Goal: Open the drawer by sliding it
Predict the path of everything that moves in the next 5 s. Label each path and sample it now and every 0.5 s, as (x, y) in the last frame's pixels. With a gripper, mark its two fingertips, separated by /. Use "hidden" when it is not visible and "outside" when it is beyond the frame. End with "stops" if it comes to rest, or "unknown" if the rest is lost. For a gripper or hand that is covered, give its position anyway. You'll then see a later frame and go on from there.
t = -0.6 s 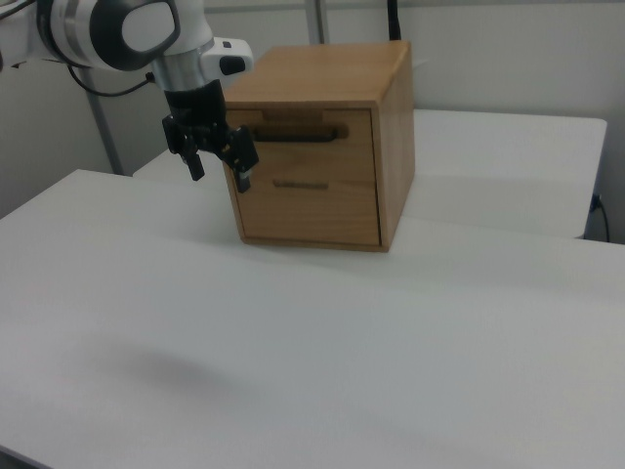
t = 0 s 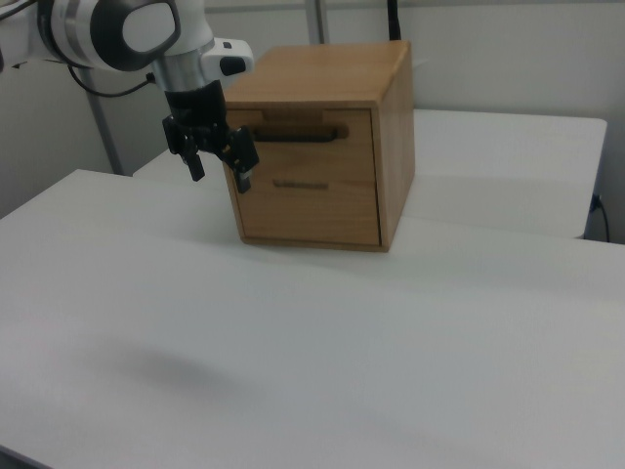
gripper: (245, 190)/(203, 180) (245, 191)/(203, 180) (263, 176)/(238, 154) (291, 167)/(290, 140) (301, 161)/(302, 137) (306, 158)/(307, 135) (306, 155)/(307, 131) (308, 154)/(308, 139) (311, 145)/(311, 135) (310, 145)/(310, 137) (303, 156)/(303, 149)

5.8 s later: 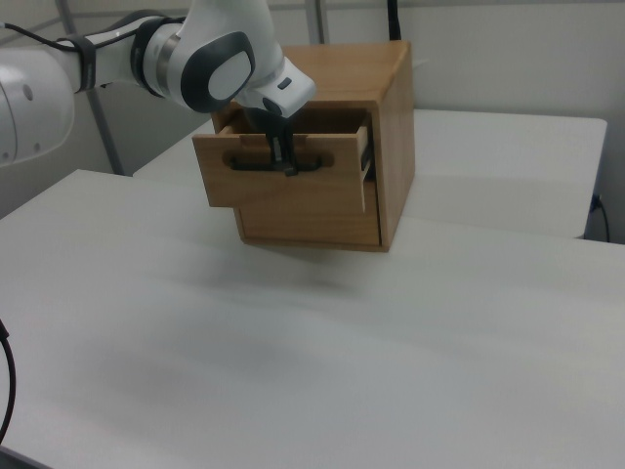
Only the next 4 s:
wooden drawer with black handle: (285, 164) (281, 169) (277, 175) (274, 179) stops
gripper: (293, 174)/(293, 167) (290, 180)/(289, 173) (282, 190)/(282, 184) (279, 202)/(278, 196) (279, 190)/(273, 164) (273, 180)/(259, 145) (255, 169)/(229, 143) (258, 175)/(217, 165) (260, 175)/(218, 167)

